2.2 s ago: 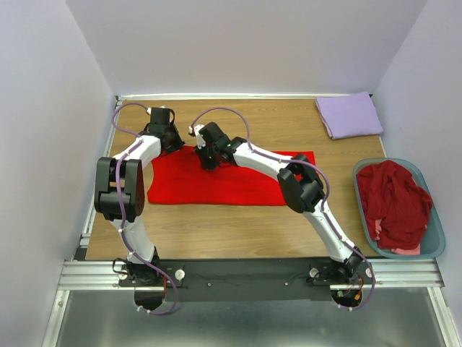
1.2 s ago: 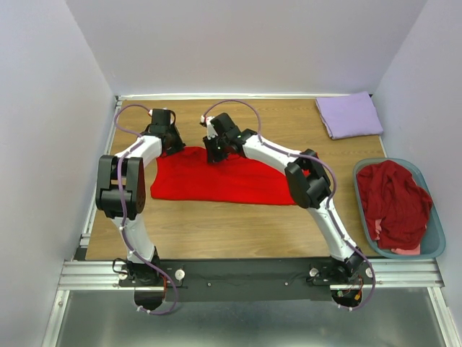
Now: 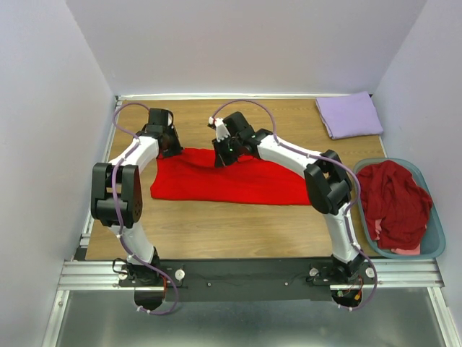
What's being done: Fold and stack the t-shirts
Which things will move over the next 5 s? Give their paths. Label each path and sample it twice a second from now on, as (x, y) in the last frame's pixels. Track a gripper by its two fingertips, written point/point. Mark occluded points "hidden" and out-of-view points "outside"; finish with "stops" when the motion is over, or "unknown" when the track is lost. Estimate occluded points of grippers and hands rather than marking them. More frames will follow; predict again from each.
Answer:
bright red t-shirt: (236, 176) (237, 176) (237, 176) (239, 176) (245, 181) (245, 199) (245, 199) (245, 199) (248, 191) (250, 187) (247, 182)
robot's left gripper: (181, 152)/(181, 152) (179, 162)/(179, 162) (170, 167)/(180, 164) (171, 188)/(176, 186) (182, 151)/(187, 150) (199, 130)/(209, 129) (219, 123)/(221, 123) (221, 147)/(221, 147) (228, 131)/(229, 131) (214, 112)/(228, 110) (169, 135)/(190, 132)
robot's right gripper: (215, 166)/(215, 166) (217, 174)/(217, 174) (221, 181)/(225, 179) (254, 185)/(259, 183) (245, 205)/(251, 204) (226, 185)/(231, 184) (239, 139)/(240, 139) (233, 145)/(233, 145) (250, 138)/(250, 138) (259, 132)/(262, 134) (229, 161)/(232, 162)

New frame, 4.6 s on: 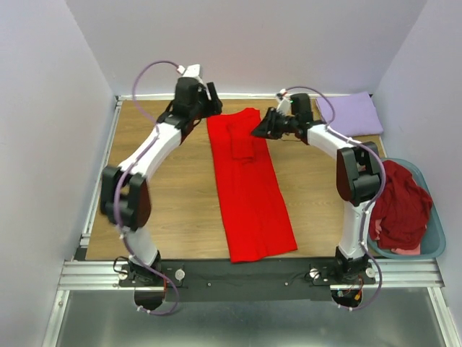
bright red t-shirt: (250, 187) (247, 181) (247, 165) (249, 161) (249, 161) (249, 161) (249, 161) (249, 161) (249, 161) (249, 161) (248, 169)
robot's left gripper: (205, 106)/(221, 104) (163, 148)/(185, 145) (158, 150)/(181, 147) (177, 158)/(197, 156) (201, 202)/(218, 201) (208, 216)/(223, 216) (210, 218)/(225, 218) (212, 217)/(226, 218) (218, 219)/(227, 220) (220, 220)/(226, 220) (226, 222)/(226, 222)
robot's right gripper: (251, 135)/(254, 136) (229, 164)/(232, 165) (230, 143)/(232, 144) (246, 134)/(252, 135) (285, 197)/(294, 198) (284, 216)/(292, 217) (282, 216)/(287, 217) (283, 217)/(283, 217) stops

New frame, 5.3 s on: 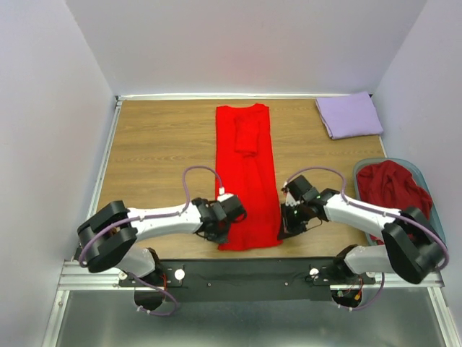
bright red t-shirt: (247, 179) (243, 179) (242, 166) (242, 162) (241, 160) (240, 160) (240, 160) (240, 162) (237, 172) (235, 175) (235, 176)
robot's left gripper: (221, 243)/(221, 243) (222, 230)/(222, 230) (216, 185)/(216, 185) (211, 171)/(211, 171) (212, 166)/(212, 166) (202, 161)/(216, 160) (230, 193)/(232, 193) (230, 197)/(233, 197) (225, 209)/(227, 210) (219, 210)/(221, 211) (214, 216)/(216, 216)
robot's right gripper: (279, 237)/(279, 237) (278, 224)/(278, 224) (279, 175)/(279, 175) (275, 162)/(275, 162) (274, 161)/(274, 161) (271, 156)/(275, 156) (242, 172)/(242, 172) (238, 171)/(238, 171) (250, 143)/(250, 143) (258, 203)/(258, 203) (272, 216)/(272, 217)

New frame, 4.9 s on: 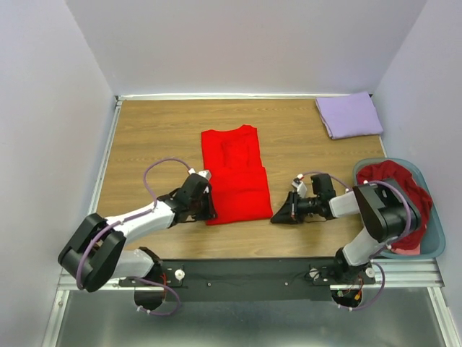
bright red t-shirt: (235, 176) (235, 176) (235, 176) (235, 176) (235, 176) (235, 176) (235, 176) (236, 177) (241, 181) (245, 186) (247, 187)
robot's left gripper: (215, 215)/(217, 215) (213, 217)/(215, 217) (213, 219)/(214, 219) (202, 210)/(217, 208) (203, 220)/(217, 220) (208, 222)/(215, 222) (214, 222)/(214, 222) (214, 222)/(214, 222) (220, 236)/(220, 236) (213, 210)/(213, 210) (217, 199)/(217, 199)
robot's right gripper: (271, 219)/(272, 220) (256, 198)/(257, 198) (259, 214)/(260, 214) (267, 192)/(272, 194) (270, 204)/(280, 205) (268, 211)/(279, 210) (265, 214)/(276, 213) (270, 214)/(270, 214) (284, 237)/(284, 237) (284, 202)/(284, 202) (288, 192)/(288, 192)

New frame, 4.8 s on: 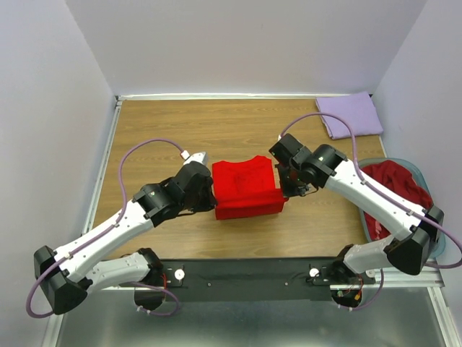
bright red t-shirt: (248, 188) (246, 187) (244, 185) (242, 181) (244, 178) (246, 177) (247, 177) (249, 174) (250, 171) (248, 173) (246, 173)
robot's left gripper: (216, 202)/(216, 202) (214, 198)/(214, 198) (209, 189)/(209, 189) (206, 164)/(206, 164) (207, 156)/(213, 155) (206, 150)/(216, 150) (227, 156)/(231, 156) (233, 147)/(237, 146) (221, 138)/(231, 136) (229, 178)/(231, 178) (209, 174)/(219, 171)
robot's right gripper: (287, 195)/(287, 195) (284, 191)/(284, 191) (279, 182)/(279, 182) (273, 165)/(273, 165) (272, 167)/(275, 167) (278, 157)/(284, 157) (259, 167)/(264, 167) (269, 154)/(272, 156) (266, 149)/(270, 152) (262, 188)/(264, 191) (260, 174)/(263, 177)

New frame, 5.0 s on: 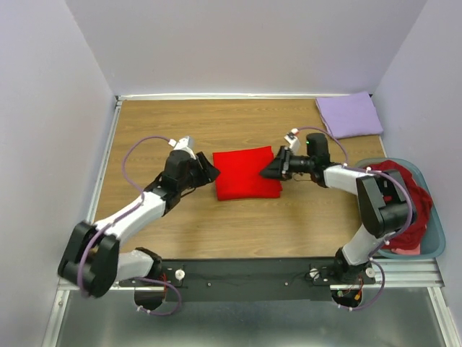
robot's left gripper: (209, 174)/(219, 171) (153, 149)/(173, 143) (151, 155)/(171, 148) (152, 155)/(172, 148) (181, 155)/(203, 155) (264, 176)/(276, 185) (272, 191)/(281, 201) (275, 192)/(278, 196) (276, 189)/(276, 189) (279, 185)/(279, 185) (272, 166)/(288, 179)
robot's right gripper: (260, 174)/(262, 177) (234, 188)/(237, 192) (215, 178)/(218, 181) (207, 191)/(211, 194) (231, 160)/(239, 162) (301, 164)/(319, 172) (305, 170)/(324, 180) (305, 171)/(324, 180) (289, 173)/(302, 184) (265, 179)/(272, 188) (267, 178)/(267, 178)

